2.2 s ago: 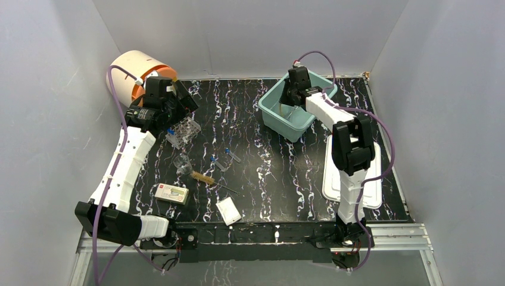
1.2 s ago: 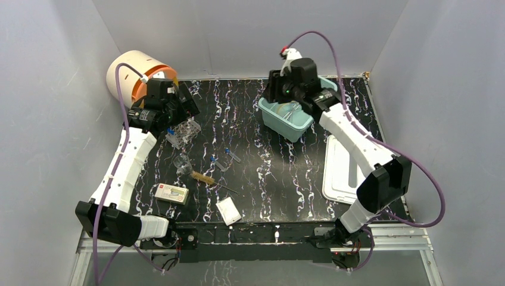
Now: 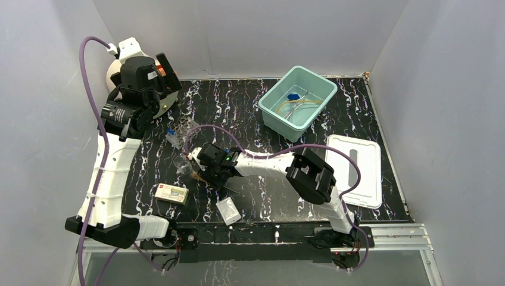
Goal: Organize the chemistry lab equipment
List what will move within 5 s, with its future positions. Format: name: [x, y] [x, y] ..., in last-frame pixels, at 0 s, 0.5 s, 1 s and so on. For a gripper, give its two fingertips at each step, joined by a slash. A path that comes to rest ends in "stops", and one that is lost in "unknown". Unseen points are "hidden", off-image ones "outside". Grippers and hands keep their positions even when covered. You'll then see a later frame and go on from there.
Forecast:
test tube brush with tan bristles: [211, 182] [211, 181] [212, 174] [221, 138] hidden hidden hidden hidden [290, 101] stops
robot's left gripper: [143, 89]/[171, 77] [144, 91]/[172, 78] [147, 93]/[175, 82] [154, 94]/[181, 82] [158, 98]/[184, 86] [174, 110]/[199, 100] [180, 114]/[204, 104] [181, 115]/[204, 105] [183, 116]/[206, 107] [182, 118]/[205, 108] [165, 110]/[190, 98]
robot's right gripper: [214, 187]/[218, 182] [216, 186]/[219, 181] [218, 180]/[218, 180] [226, 151]/[226, 151] [270, 98]/[270, 98] [295, 87]/[295, 87] [287, 99]/[287, 99] [287, 105]/[289, 107] [289, 92]/[296, 96] [260, 106]/[274, 106] [236, 166]/[248, 157]

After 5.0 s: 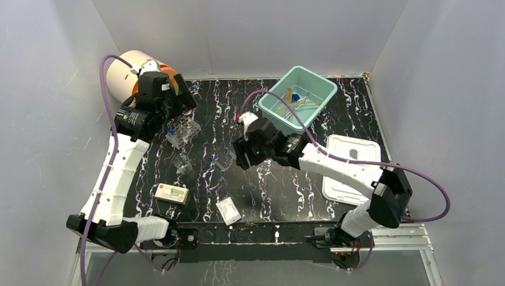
small white packet: [229, 211] [229, 211] [229, 211] [229, 211] [229, 211] [234, 192] [240, 169] [258, 131] [278, 100] [290, 98] [287, 101]
robot's left gripper: [167, 111]/[192, 99] [160, 104]/[186, 92] [177, 132]/[200, 122] [181, 133]/[205, 123] [183, 132]/[208, 124] [184, 132]/[209, 124] [191, 141]/[215, 133] [209, 138]/[229, 128] [213, 135]/[233, 126] [211, 134]/[231, 124] [209, 134]/[229, 124]
robot's right gripper: [237, 162]/[250, 154] [233, 202]/[242, 189] [236, 211]/[248, 205] [234, 215]/[245, 215] [235, 216]/[241, 217] [239, 207]/[239, 207] [250, 171]/[250, 171] [261, 134]/[261, 134] [299, 96]/[299, 96] [292, 104]/[292, 104] [288, 104]/[288, 104]

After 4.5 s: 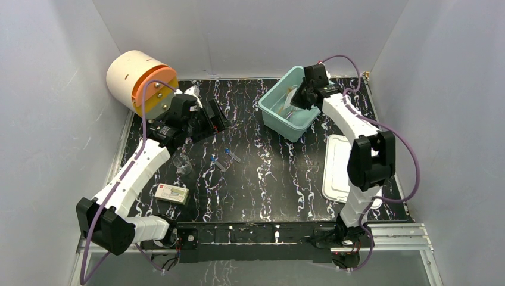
small white packet: [290, 99] [287, 101] [283, 103] stops
robot's left gripper: [211, 134]/[231, 124] [209, 134]/[229, 124] [208, 135]/[228, 125] [200, 136]/[221, 125] [172, 132]/[194, 118] [166, 131]/[188, 116] [166, 134]/[188, 119] [166, 135]/[188, 120] [170, 137]/[189, 123] [180, 136]/[196, 123] [208, 134]/[224, 123]
robot's right gripper: [293, 103]/[293, 103] [288, 104]/[288, 104] [286, 101]/[293, 105] [272, 94]/[281, 97] [232, 152]/[246, 147] [228, 155]/[240, 150] [233, 160]/[244, 155] [232, 156]/[239, 152] [235, 156]/[238, 155] [245, 155]/[247, 153] [233, 133]/[237, 132]

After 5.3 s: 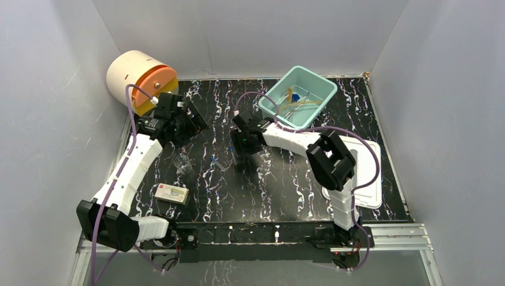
blue-capped test tube: [234, 155] hidden hidden hidden [232, 132] [227, 133] [224, 135] [223, 136] hidden hidden hidden
robot's left gripper: [190, 139]/[207, 127] [185, 141]/[202, 128] [184, 142]/[201, 129] [187, 142]/[204, 128] [211, 134]/[222, 124] [219, 134]/[225, 129] [220, 135]/[224, 132] [221, 135]/[223, 133] [207, 130]/[209, 129] [178, 133]/[181, 133] [175, 129]/[178, 129]
robot's right gripper: [238, 156]/[249, 153] [235, 160]/[243, 157] [242, 159]/[244, 158] [242, 155]/[244, 154] [232, 141]/[234, 141] [226, 143]/[228, 142] [225, 144]/[227, 143] [226, 145]/[227, 144] [223, 148]/[233, 143] [227, 148]/[237, 143] [232, 143]/[242, 139]

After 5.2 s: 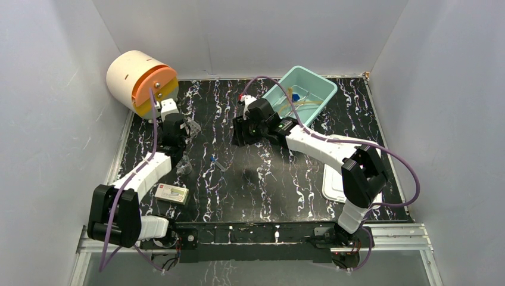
robot's left gripper: [174, 128]/[177, 128] [172, 129]/[174, 128] [173, 130]/[175, 130] [173, 133]/[176, 133] [172, 136]/[175, 134] [169, 141]/[179, 136] [156, 120]/[174, 109] [158, 116]/[178, 103] [159, 123]/[180, 109] [160, 126]/[181, 112] [174, 131]/[193, 116]
robot's right gripper: [232, 142]/[243, 138] [234, 143]/[245, 139] [234, 142]/[244, 138] [238, 141]/[248, 138] [241, 139]/[251, 136] [241, 138]/[252, 135] [240, 141]/[251, 138] [218, 165]/[228, 158] [221, 170]/[227, 166] [223, 168]/[225, 166] [237, 163]/[239, 162]

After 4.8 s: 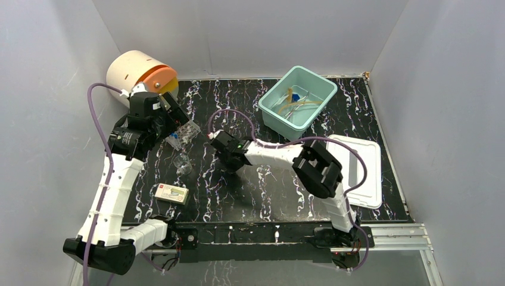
robot's left gripper: [166, 129]/[186, 115] [191, 136]/[206, 124] [213, 142]/[220, 135] [215, 142]/[218, 139] [214, 142]/[216, 140] [185, 125]/[187, 124] [167, 118]/[169, 117] [175, 118]/[177, 118] [176, 125]/[178, 124] stops
robot's right gripper: [231, 169]/[233, 168] [234, 154]/[236, 153] [223, 153]/[225, 152] [222, 154]/[223, 153] [218, 155]/[225, 151] [222, 152]/[234, 146] [231, 143]/[243, 138] [236, 141]/[247, 137] [239, 145]/[251, 141] stops

